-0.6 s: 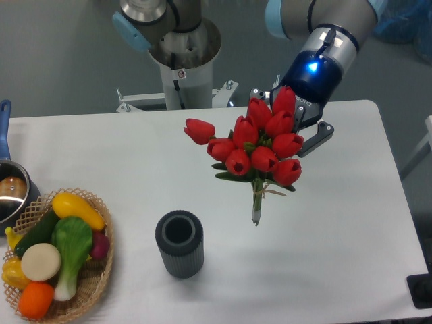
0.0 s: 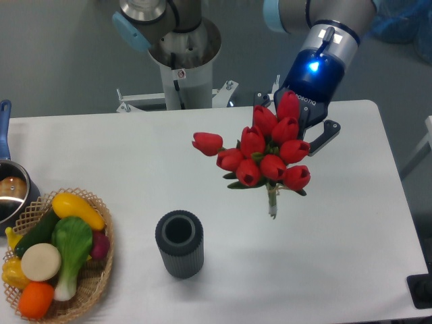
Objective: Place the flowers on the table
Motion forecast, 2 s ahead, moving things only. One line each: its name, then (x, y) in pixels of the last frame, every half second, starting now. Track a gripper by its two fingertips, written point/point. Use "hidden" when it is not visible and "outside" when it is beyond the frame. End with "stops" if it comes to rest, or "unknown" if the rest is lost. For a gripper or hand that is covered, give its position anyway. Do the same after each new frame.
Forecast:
red tulip bouquet: (265, 155) (296, 174) (269, 192) (256, 198) (255, 203)
gripper: (284, 173)/(260, 162) (317, 173)/(294, 168) (286, 192)/(271, 186) (273, 191)/(261, 183) (269, 199)/(258, 190)

